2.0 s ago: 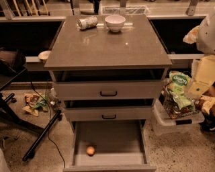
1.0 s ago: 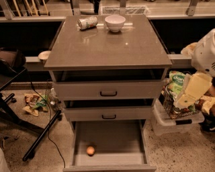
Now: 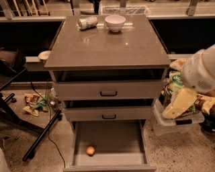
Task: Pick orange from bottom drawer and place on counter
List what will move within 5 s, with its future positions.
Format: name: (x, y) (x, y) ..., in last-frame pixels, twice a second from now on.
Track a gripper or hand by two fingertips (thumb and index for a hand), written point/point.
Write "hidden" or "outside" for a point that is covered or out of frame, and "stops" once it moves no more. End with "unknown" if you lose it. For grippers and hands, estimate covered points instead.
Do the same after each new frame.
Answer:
robot gripper: (163, 116)/(170, 65) (149, 128)/(157, 82) (135, 140)/(144, 99) (134, 141)/(143, 101) (131, 144)/(139, 106) (126, 149)/(135, 115) (123, 152)/(133, 119) (117, 153)/(126, 122) (109, 158)/(118, 128) (103, 161)/(112, 133) (100, 161)/(109, 134)

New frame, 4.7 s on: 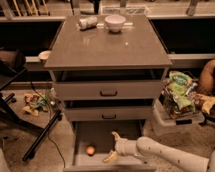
brown chip bag: (203, 102) (203, 102) (203, 102) (203, 102) (203, 102) (203, 102) (203, 102) (203, 102) (203, 103) (192, 101) (187, 93)
robot gripper: (103, 161)/(112, 133) (99, 162)/(108, 134) (96, 161)/(105, 135) (94, 161)/(103, 136) (92, 160)/(100, 136) (89, 162)/(98, 137) (88, 163)/(96, 138) (86, 162)/(94, 141) (86, 157)/(90, 145) (87, 156)/(90, 146) (89, 156)/(92, 146)
human hand: outside outside outside outside outside outside outside outside (195, 99)/(191, 94) (189, 95)/(188, 92) (182, 81)/(180, 78)

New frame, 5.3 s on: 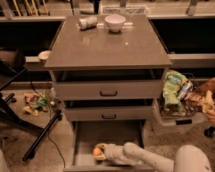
orange: (97, 152) (99, 151) (103, 148) (108, 144) (110, 140) (115, 134) (122, 124) (124, 119) (124, 119) (130, 108) (135, 94)
wire basket of snacks: (180, 96) (180, 96) (180, 96) (186, 99) hidden hidden hidden hidden hidden hidden hidden
brown chip bag: (199, 102) (199, 102) (199, 100) (206, 103) hidden hidden hidden hidden hidden hidden hidden
clear plastic storage bin: (175, 107) (175, 107) (175, 107) (175, 107) (175, 107) (175, 107) (175, 107) (176, 110) (181, 116) (185, 124) (186, 127)
robot gripper: (93, 156)/(96, 146) (95, 155)/(98, 145) (99, 152)/(102, 142) (103, 148)/(106, 137) (105, 144)/(108, 133) (110, 138)/(113, 127) (116, 129)/(120, 116) (118, 124)/(122, 112) (118, 124)/(121, 112) (123, 113)/(128, 101) (128, 99)/(132, 86)
human hand: (207, 110)/(206, 114) (205, 128)/(208, 132) outside (197, 118)/(200, 120) outside outside outside (205, 122)/(204, 125) outside (202, 156)/(205, 161) outside

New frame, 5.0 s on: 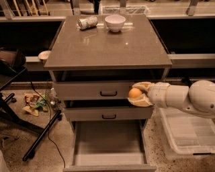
orange: (135, 94) (137, 90) (142, 79) (143, 69) (141, 65) (139, 60) (138, 55) (137, 48) (136, 45) (135, 44) (133, 44)
robot gripper: (128, 99)/(132, 86) (129, 95)/(134, 82) (134, 83)/(140, 71) (135, 72)/(141, 61) (133, 68)/(140, 58) (132, 62)/(139, 53) (130, 57)/(138, 48) (129, 49)/(137, 41) (128, 47)/(136, 39) (127, 46)/(135, 38) (126, 45)/(134, 38)

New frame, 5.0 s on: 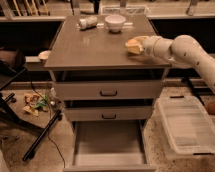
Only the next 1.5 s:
robot gripper: (126, 45)/(134, 38) (125, 46)/(134, 39) (125, 48)/(139, 38) (124, 51)/(145, 37)

